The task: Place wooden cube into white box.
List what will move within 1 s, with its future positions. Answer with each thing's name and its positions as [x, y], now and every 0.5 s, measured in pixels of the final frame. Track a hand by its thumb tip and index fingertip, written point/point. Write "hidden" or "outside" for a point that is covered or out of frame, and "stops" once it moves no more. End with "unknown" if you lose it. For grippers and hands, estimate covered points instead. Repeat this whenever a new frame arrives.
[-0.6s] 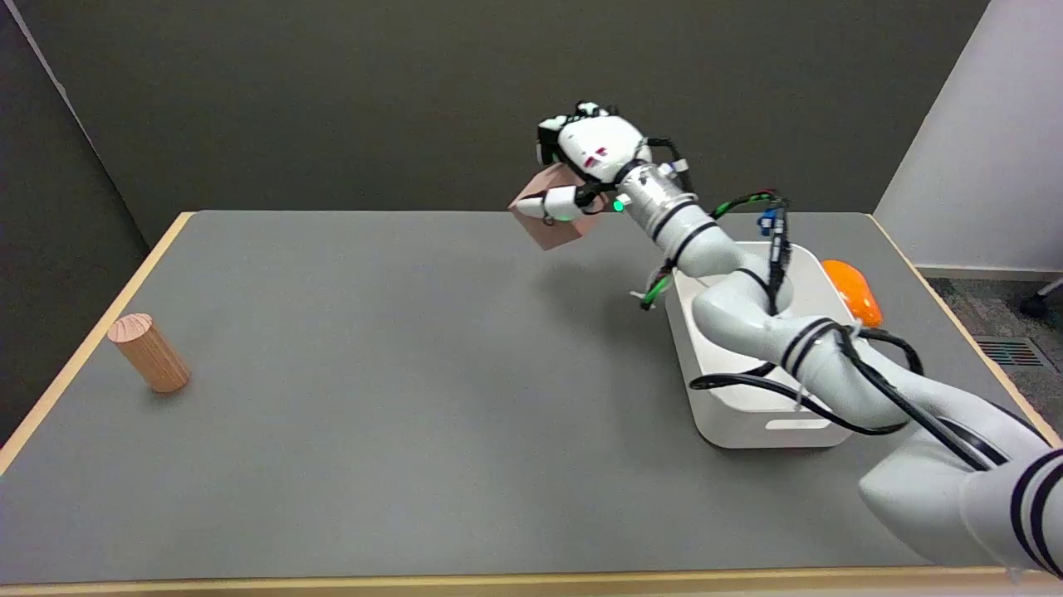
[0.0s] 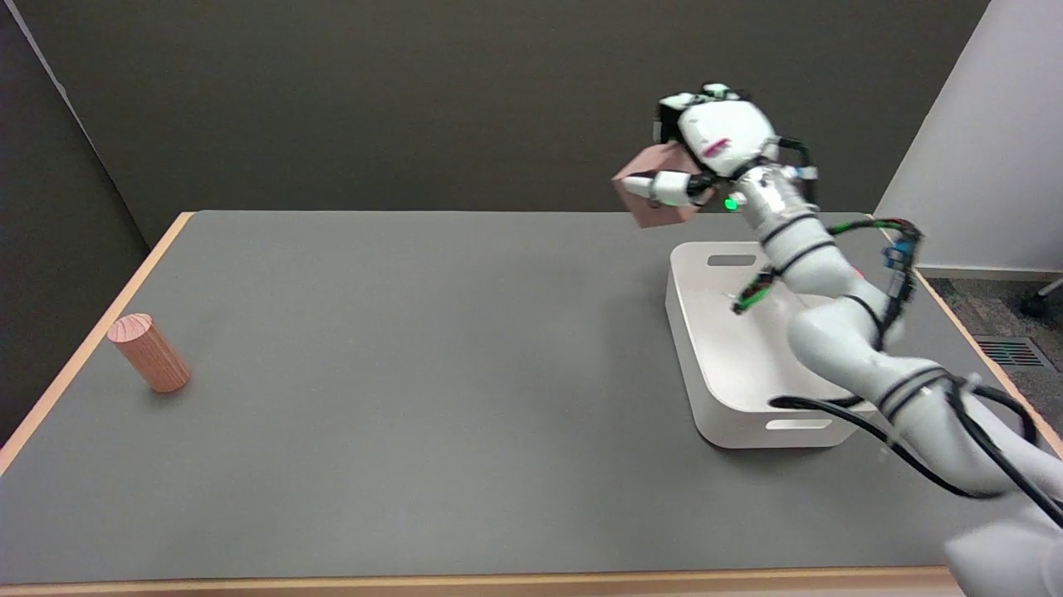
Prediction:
wooden cube: [661, 184] [754, 202] [761, 247]
white five-fingered robot hand: [625, 182]/[661, 156] [718, 199]/[759, 172] [726, 244]/[767, 216]

